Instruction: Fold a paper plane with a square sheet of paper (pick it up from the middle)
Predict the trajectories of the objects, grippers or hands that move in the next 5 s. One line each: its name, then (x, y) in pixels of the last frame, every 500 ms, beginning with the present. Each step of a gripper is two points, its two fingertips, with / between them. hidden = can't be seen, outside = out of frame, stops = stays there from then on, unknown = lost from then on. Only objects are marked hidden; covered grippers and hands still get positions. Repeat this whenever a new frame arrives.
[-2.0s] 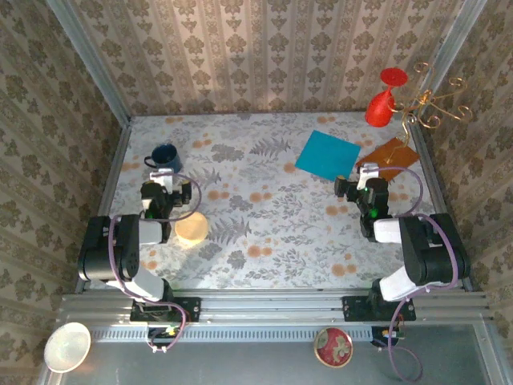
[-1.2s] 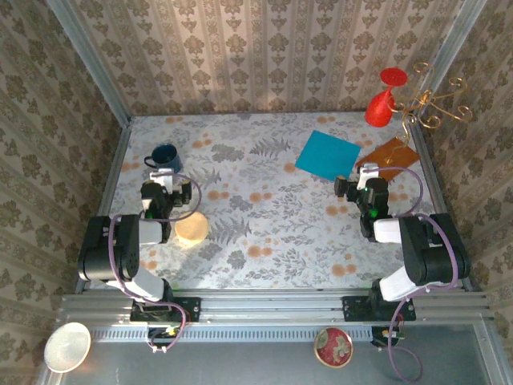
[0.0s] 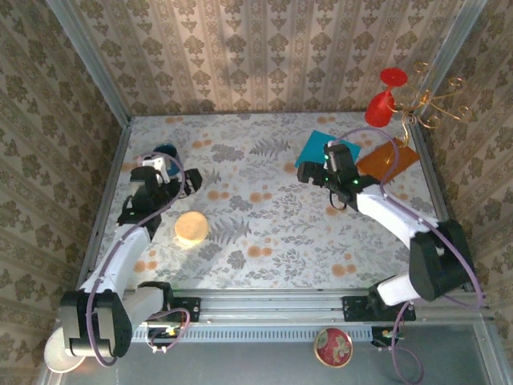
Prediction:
teal square paper sheet: (328, 156) (328, 158) (326, 159) (304, 177) (273, 206) (271, 212) (271, 217) (273, 220) (272, 220) (267, 216) (264, 216)
robot's left gripper: (173, 180)/(196, 173) (205, 189)/(226, 183) (214, 189)/(236, 183) (214, 193)/(235, 186) (216, 196)/(233, 187) (246, 212)/(264, 204) (251, 215)/(271, 207) (249, 217)/(269, 211) (254, 219)/(274, 212) (254, 217)/(274, 209) (253, 218)/(261, 215)
robot's right gripper: (306, 168)/(333, 172) (297, 161)/(320, 166) (301, 162)/(324, 168) (280, 182)/(301, 185) (258, 224)/(276, 225) (281, 201)/(294, 205) (284, 208)/(297, 213) (287, 212)/(300, 217) (287, 215)/(299, 220) (280, 213)/(289, 218) (278, 215)/(286, 219)

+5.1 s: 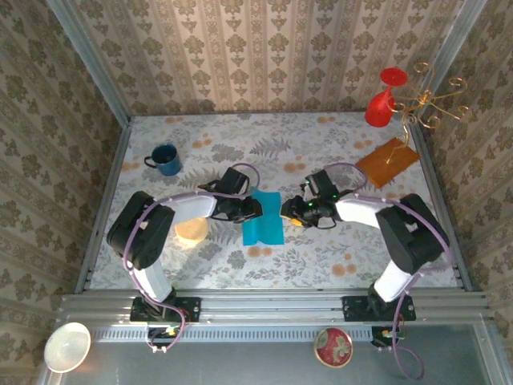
teal square paper sheet: (263, 217) (269, 186) (277, 180) (274, 186) (273, 195) (281, 206) (280, 212) (277, 215) stops
robot's left gripper: (253, 216)/(260, 214) (264, 186)/(268, 183) (272, 179)/(275, 176) (262, 185)/(265, 182) (263, 194)/(267, 190) (244, 208)/(257, 198) (239, 210)/(254, 202) (245, 214)/(261, 207) (258, 216)/(274, 214) (261, 218)/(270, 217) (260, 218)/(269, 218)
robot's right gripper: (282, 214)/(292, 219) (286, 185)/(298, 196) (278, 186)/(287, 195) (281, 186)/(285, 191) (285, 195)/(286, 196) (278, 203)/(279, 203) (269, 205)/(269, 206) (280, 213)/(280, 213) (286, 221)/(287, 222) (282, 215)/(287, 219) (295, 207)/(301, 212)

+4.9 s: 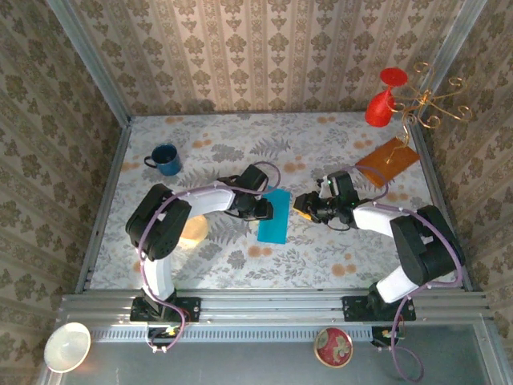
robot's left gripper: (261, 218)/(269, 218) (260, 219)/(270, 220) (260, 220)/(271, 221) (260, 220)/(271, 222) (260, 221)/(271, 222) (259, 221)/(271, 222) (259, 221)/(271, 222) (256, 216)/(269, 216) (270, 202)/(275, 201) (275, 214)/(276, 214) (270, 218)/(271, 217)
robot's right gripper: (293, 206)/(300, 211) (296, 207)/(302, 212) (296, 209)/(302, 214) (293, 212)/(298, 215) (283, 214)/(285, 216) (282, 213)/(284, 215) (283, 217)/(284, 218) (282, 217)/(283, 217) stops

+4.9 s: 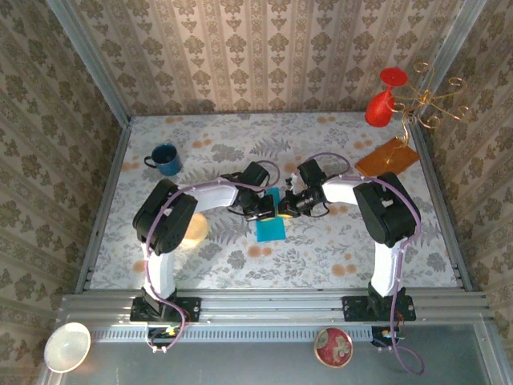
robot's left gripper: (271, 218)/(272, 217) (252, 218)/(254, 217) (263, 208)/(265, 207) (252, 210)/(254, 208) (264, 203)/(266, 202) (261, 202)/(263, 201) (259, 197)/(261, 196) (260, 196)/(262, 195) (246, 184)/(248, 183) (260, 187)/(262, 186) (243, 180)/(245, 179)

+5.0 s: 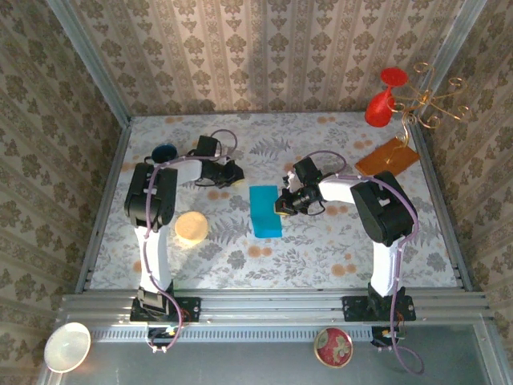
robot's left gripper: (243, 180)/(245, 179) (258, 206)/(260, 205) (258, 222)/(260, 222) (249, 218)/(251, 217) (257, 228)/(259, 227) (258, 222)/(260, 221) (259, 235)/(261, 234) (245, 236)/(249, 235) (254, 204)/(261, 200) (258, 204)/(265, 200) (259, 203)/(265, 199)
robot's right gripper: (279, 215)/(280, 215) (279, 215)/(279, 215) (279, 215)/(279, 215) (279, 215)/(279, 215) (279, 215)/(279, 215) (279, 215)/(279, 215) (279, 215)/(279, 215) (276, 211)/(279, 212) (283, 198)/(291, 202) (296, 212)/(305, 217) (293, 226)/(301, 230)

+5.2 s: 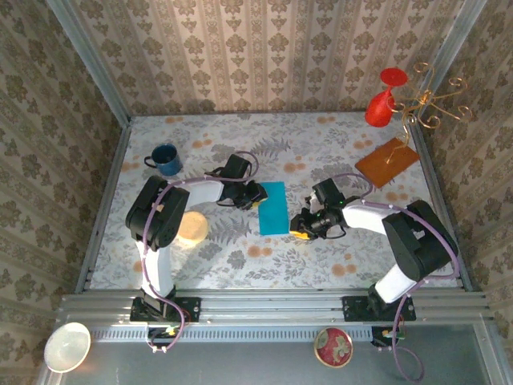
teal square paper sheet: (273, 209) (274, 208) (274, 207) (276, 209) (277, 213) stops
robot's right gripper: (291, 231)/(297, 234) (289, 230)/(294, 233) (287, 224)/(291, 227) (289, 225)/(290, 226) (293, 234)/(293, 234) (289, 228)/(290, 228) (274, 223)/(275, 223) stops

